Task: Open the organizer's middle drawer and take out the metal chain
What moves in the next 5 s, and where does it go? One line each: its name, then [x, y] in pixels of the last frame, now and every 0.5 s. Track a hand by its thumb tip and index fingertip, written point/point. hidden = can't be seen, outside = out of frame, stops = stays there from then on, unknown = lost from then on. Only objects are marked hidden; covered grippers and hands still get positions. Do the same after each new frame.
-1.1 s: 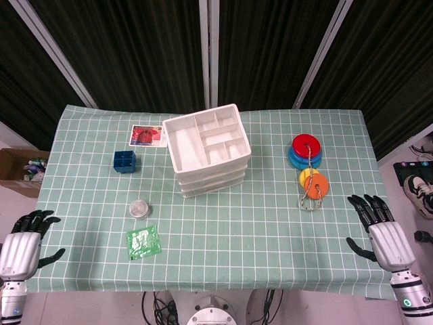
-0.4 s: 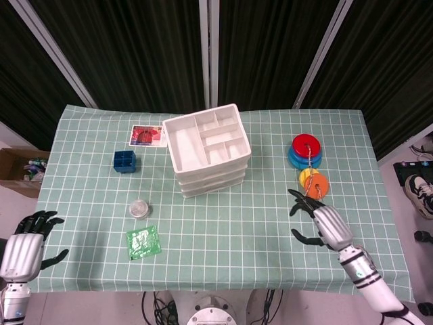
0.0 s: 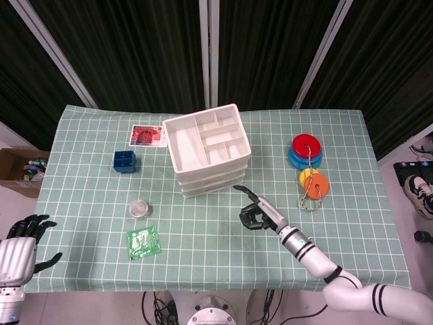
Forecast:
clear plastic drawer: [210, 171] [210, 171] [206, 170] [206, 173] [207, 178] [207, 182] [207, 182] [206, 188] [207, 204] stops
white die: hidden hidden hidden hidden [186, 190] [187, 194] [187, 194] [186, 201] [187, 220] stops
small green and white tube: hidden hidden hidden hidden hidden [179, 183] [179, 183] [179, 188] [178, 204] stops
left robot hand: [62, 254]/[57, 224] [59, 253]/[53, 223] [58, 252]/[52, 223] [57, 253]/[51, 224] [56, 253]/[51, 224] [57, 253]/[51, 223] [58, 253]/[52, 223] [57, 253]/[51, 224] [58, 254]/[52, 225] [57, 255]/[51, 226] [55, 257]/[48, 228]
right robot hand: [244, 215]/[234, 187] [212, 209]/[205, 184] [207, 207]/[199, 183] [208, 210]/[198, 189] [214, 219]/[202, 196] [223, 230]/[209, 198] [228, 209]/[218, 179] [226, 217]/[214, 202] [229, 235]/[215, 221] [227, 231]/[211, 210] [217, 221]/[201, 203]

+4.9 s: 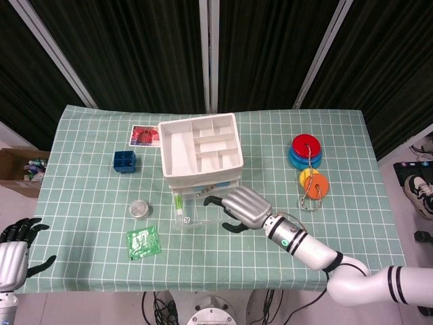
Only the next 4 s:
metal chain: [206, 190] hidden hidden hidden hidden hidden hidden hidden [221, 269]
right robot hand: [223, 225]/[204, 204] [197, 207]/[185, 198] [191, 203]/[183, 199] [193, 200]/[184, 197] [196, 197]/[187, 196] [197, 199]/[187, 198] [203, 208]/[194, 203] [224, 246]/[214, 240] [222, 262]/[202, 248]

